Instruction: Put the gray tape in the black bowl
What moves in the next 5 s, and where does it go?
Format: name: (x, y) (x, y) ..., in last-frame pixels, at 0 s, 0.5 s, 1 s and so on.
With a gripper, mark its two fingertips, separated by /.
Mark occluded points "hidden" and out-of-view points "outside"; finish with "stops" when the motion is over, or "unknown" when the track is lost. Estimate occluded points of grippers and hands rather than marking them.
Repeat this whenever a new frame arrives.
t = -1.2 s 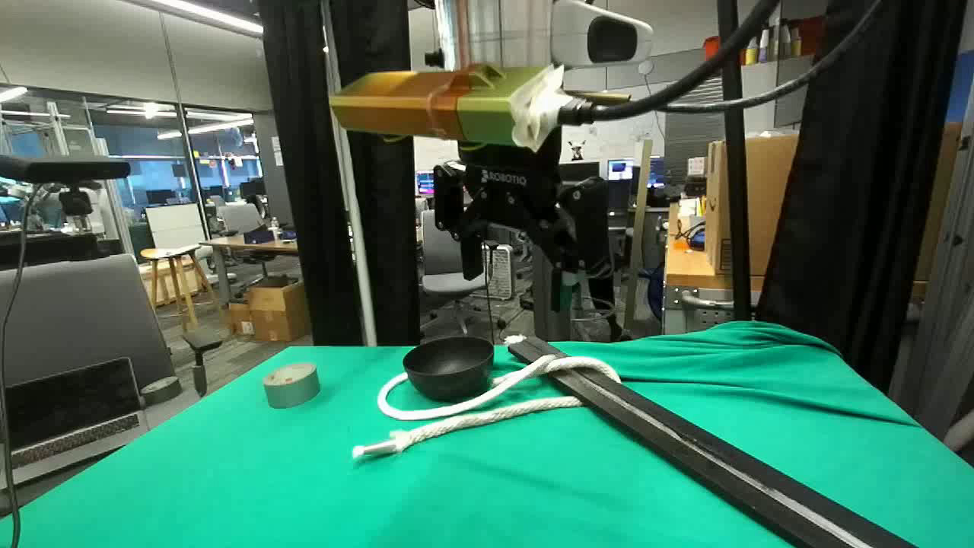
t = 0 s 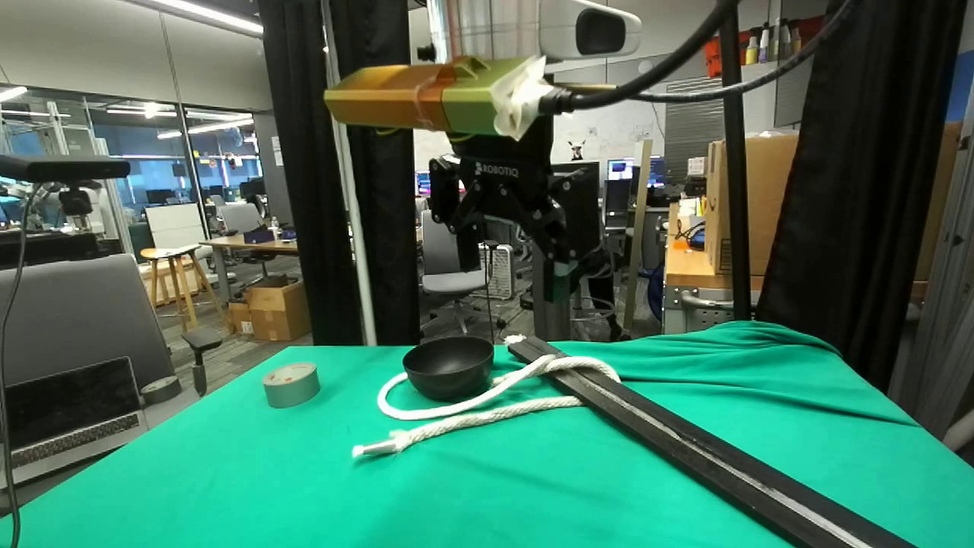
gripper: (556, 299)/(476, 274) (459, 262)/(410, 241) (350, 256)/(325, 240) (335, 263)/(307, 248) (337, 289)/(316, 272) (294, 299)/(288, 278) (269, 319)/(270, 298) (262, 344)/(264, 323) (259, 356)/(262, 334) (267, 375)/(269, 353) (284, 391)/(287, 369)

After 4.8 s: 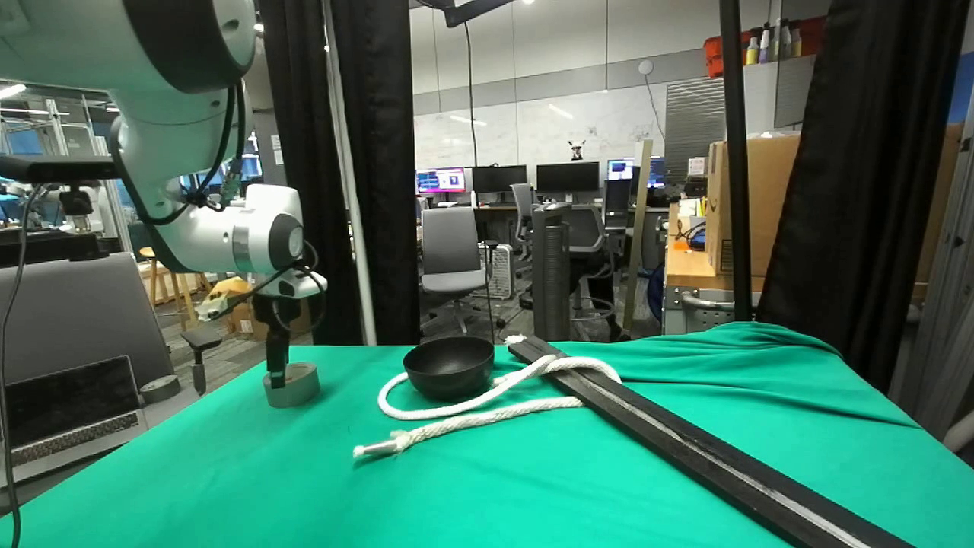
gray tape roll: (291, 385) (291, 385) (291, 385) (289, 386) (291, 379) (311, 316) (349, 267) (382, 284) (422, 297) (442, 303) (438, 308)
gripper: (279, 385)/(282, 363) (286, 397)/(290, 374) (287, 401)/(290, 382) (288, 399)/(289, 393) (289, 396)/(289, 393) (312, 328)/(312, 324) (356, 269)/(355, 267) (388, 289)/(387, 287) (432, 306)/(429, 304) (467, 310)/(464, 308) (455, 321)/(453, 318)

